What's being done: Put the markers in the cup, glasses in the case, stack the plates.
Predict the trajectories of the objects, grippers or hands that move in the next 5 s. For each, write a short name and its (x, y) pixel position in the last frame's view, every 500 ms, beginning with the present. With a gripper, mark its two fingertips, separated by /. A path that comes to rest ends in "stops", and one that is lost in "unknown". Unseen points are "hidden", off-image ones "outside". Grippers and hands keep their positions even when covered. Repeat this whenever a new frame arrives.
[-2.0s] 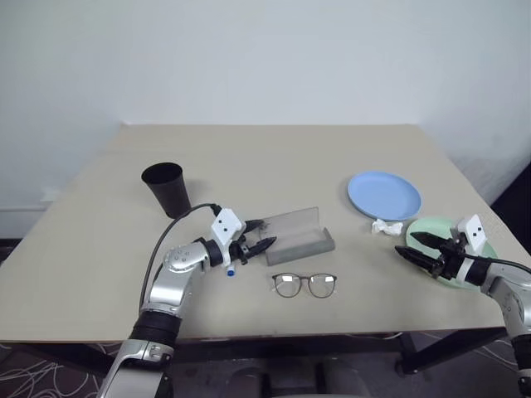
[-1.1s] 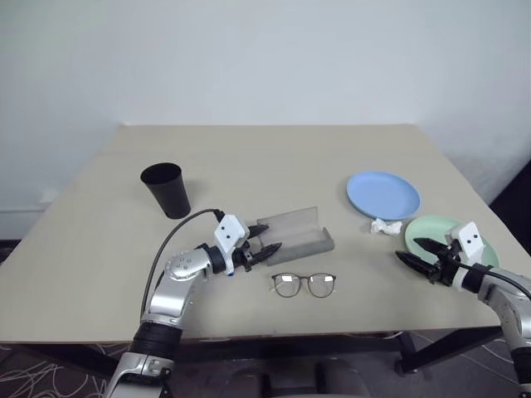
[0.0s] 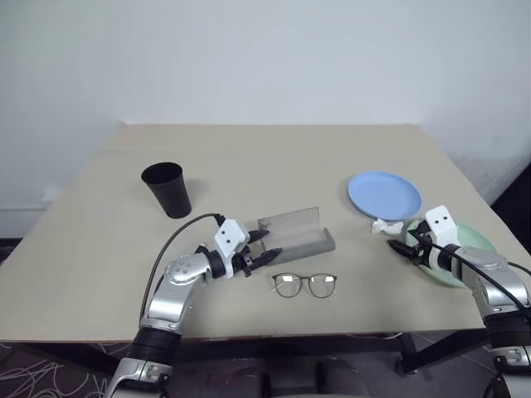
green plate: (451, 251) (451, 251) (451, 248) (460, 245) (468, 240) (464, 227) (440, 195) (399, 180) (395, 184) (384, 192) (384, 192)
right gripper: (387, 240)/(407, 231) (390, 242)/(411, 232) (397, 238)/(414, 227) (412, 231)/(419, 226) (426, 224)/(431, 220) (424, 210)/(429, 206) (403, 188)/(407, 184) (363, 184)/(367, 180) (359, 192)/(363, 188) (349, 202)/(364, 188) (356, 210)/(369, 189)

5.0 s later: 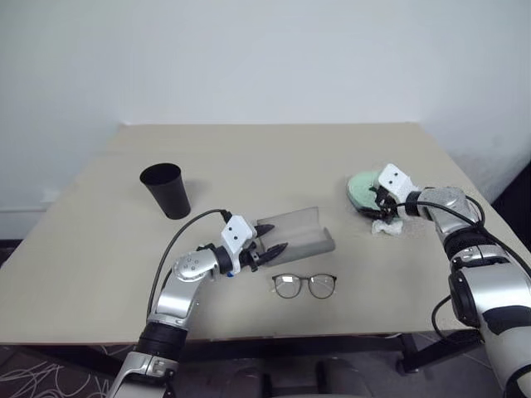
crumpled white tissue: (387, 227) (387, 227) (386, 227) (384, 222) (380, 203) (387, 195) (384, 203) stops
left gripper: (275, 226)/(288, 243) (277, 225)/(291, 242) (278, 225)/(291, 243) (278, 225)/(291, 243) (279, 226)/(291, 244) (280, 228)/(292, 245) (281, 228)/(293, 246) (285, 233)/(293, 253) (290, 237)/(293, 260) (298, 250)/(299, 271) (305, 260)/(304, 276)
right gripper: (356, 210)/(369, 189) (375, 236)/(383, 215) (381, 234)/(386, 223) (384, 229)/(386, 224) (381, 209)/(384, 204) (386, 201)/(390, 196) (380, 210)/(390, 196) (370, 224)/(377, 208) (360, 238)/(364, 220) (355, 243)/(361, 226) (354, 246)/(360, 230)

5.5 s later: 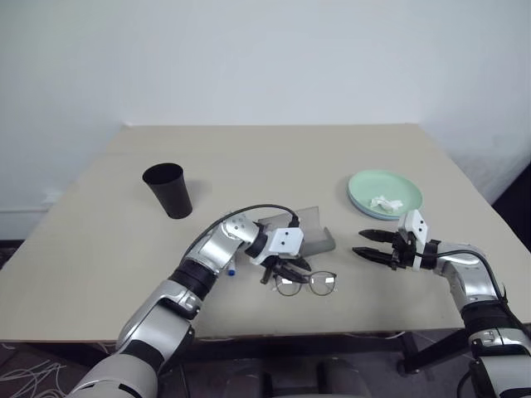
dark-framed glasses: (305, 283) (305, 283) (305, 283) (309, 282) (311, 240) (300, 221) (300, 236) (300, 249) stops
gray glasses case: (295, 236) (295, 236) (295, 236) (295, 236) (295, 236) (295, 236) (297, 237) (303, 243) stops
left gripper: (312, 270)/(309, 282) (312, 271)/(308, 282) (314, 266)/(307, 287) (314, 279)/(312, 283) (316, 240)/(314, 244) (304, 220)/(303, 223) (306, 236)/(304, 239) (306, 251)/(305, 254) (307, 240)/(309, 254) (305, 203)/(308, 212) (298, 208)/(300, 213)

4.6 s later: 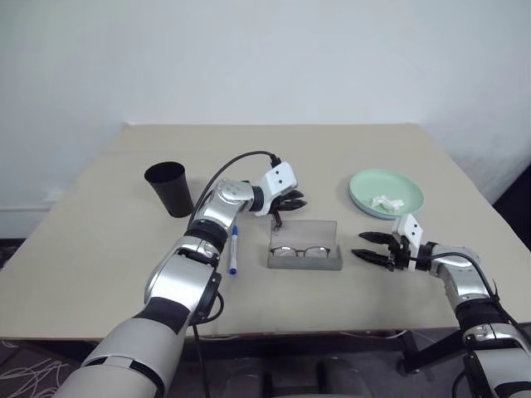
gray glasses case: (304, 245) (304, 246) (305, 256) stops
left gripper: (304, 195)/(307, 202) (296, 211)/(298, 216) (300, 239)/(299, 243) (295, 222)/(294, 225) (257, 201)/(259, 203) (243, 205)/(251, 207) (235, 212)/(255, 214) (225, 216)/(251, 218) (222, 222)/(249, 223) (222, 236)/(243, 236) (229, 242)/(234, 242)
right gripper: (351, 250)/(358, 235) (349, 248)/(357, 232) (349, 248)/(355, 232) (345, 247)/(352, 231) (344, 245)/(349, 228) (343, 244)/(347, 227) (343, 246)/(346, 228) (337, 249)/(340, 230) (330, 252)/(333, 232) (331, 255)/(333, 234) (329, 258)/(331, 237)

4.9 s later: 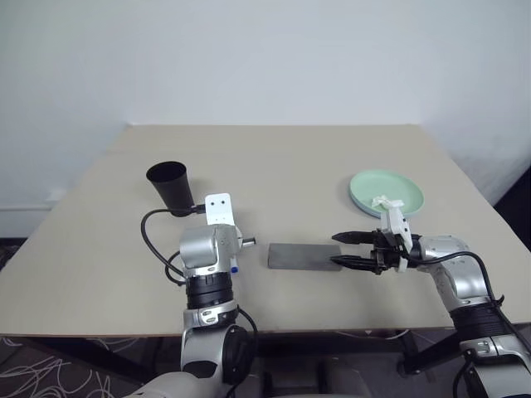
blue-capped marker: (233, 250) (234, 237) (212, 186) (159, 126) (149, 128) (149, 140) hidden hidden hidden (163, 187) (163, 187)
left gripper: (229, 245)/(234, 245) (230, 231)/(235, 231) (208, 181)/(213, 181) (156, 123)/(162, 123) (146, 125)/(152, 125) (145, 136)/(155, 135) (139, 130)/(171, 129) (153, 125)/(189, 127) (173, 183)/(203, 193) (186, 239)/(215, 245) (182, 248)/(206, 253)
right gripper: (329, 259)/(331, 237) (329, 258)/(330, 237) (327, 254)/(329, 232) (326, 248)/(328, 227) (325, 229)/(328, 209) (324, 227)/(328, 208) (324, 228)/(328, 209) stops

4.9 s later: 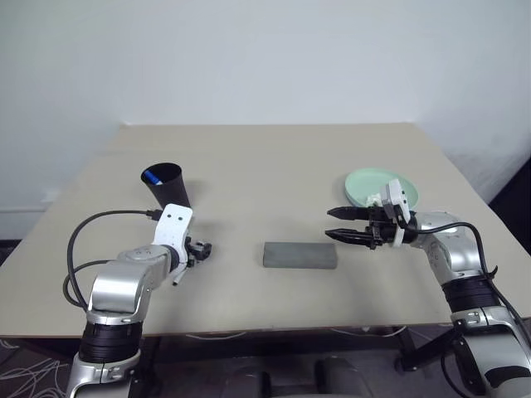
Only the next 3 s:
black-capped marker: (190, 265) (190, 265) (197, 255) hidden hidden hidden hidden
left gripper: (180, 246)/(207, 251) (189, 254)/(201, 258) (198, 245)/(203, 247) (183, 207)/(190, 209) (167, 169)/(177, 171) (141, 137)/(176, 138) (166, 120)/(203, 119)

